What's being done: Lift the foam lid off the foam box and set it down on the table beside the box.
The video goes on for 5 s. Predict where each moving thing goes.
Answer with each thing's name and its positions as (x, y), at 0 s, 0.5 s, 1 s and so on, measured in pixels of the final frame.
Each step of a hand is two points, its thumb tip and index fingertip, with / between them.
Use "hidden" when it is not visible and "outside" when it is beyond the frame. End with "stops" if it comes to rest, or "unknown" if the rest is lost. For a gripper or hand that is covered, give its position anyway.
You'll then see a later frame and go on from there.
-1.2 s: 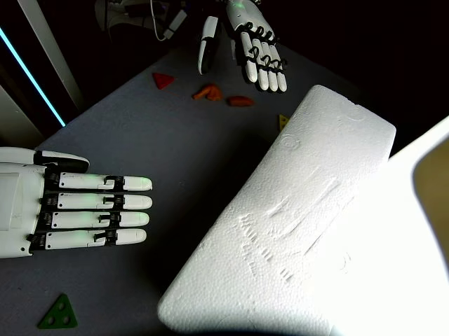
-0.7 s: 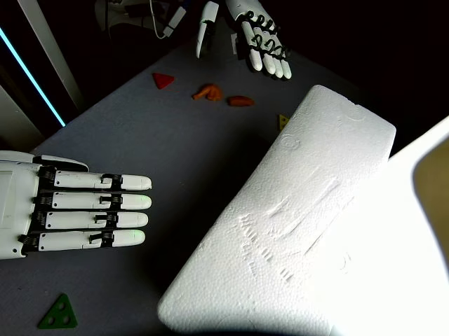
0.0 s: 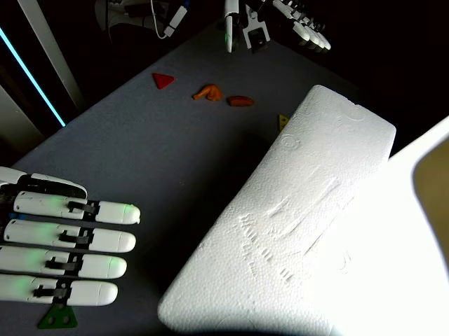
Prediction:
white foam lid: (291, 224) (291, 224) (291, 224) (291, 224) (291, 224) (291, 224) (291, 223) (291, 221) (295, 214) (289, 199) (274, 182)
left robot hand: (86, 193)/(140, 215) (97, 232)/(133, 305) (123, 266)/(150, 335) (150, 264)/(177, 335) (158, 265)/(184, 335) (167, 268)/(193, 335) (171, 270)/(194, 335) (175, 273)/(194, 335) (176, 264)/(193, 335) (162, 246)/(189, 324) (136, 223)/(183, 305)
right robot hand: (230, 52)/(308, 39) (250, 62)/(335, 49) (263, 77)/(355, 68) (274, 93)/(360, 87) (280, 101)/(366, 97) (283, 110)/(365, 109) (288, 109)/(367, 110) (293, 108)/(369, 112) (297, 98)/(377, 96) (292, 83)/(374, 75) (281, 65)/(363, 52)

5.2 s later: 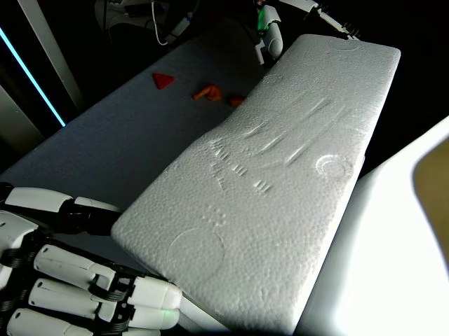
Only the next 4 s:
white foam lid: (269, 175) (232, 160) (199, 154) (184, 157) (182, 169) (179, 181) (177, 190) stops
left robot hand: (126, 214)/(181, 297) (88, 194)/(137, 266) (58, 188)/(107, 253) (56, 185)/(95, 240) (56, 192)/(94, 251) (57, 199)/(93, 262) (61, 199)/(99, 259) (81, 174)/(132, 207) (100, 158)/(159, 175)
right robot hand: (276, 58)/(359, 43) (255, 41)/(340, 28) (232, 41)/(307, 41) (212, 45)/(281, 52) (209, 55)/(277, 65) (207, 64)/(272, 78) (207, 69)/(271, 84) (212, 56)/(282, 64) (205, 57)/(274, 67)

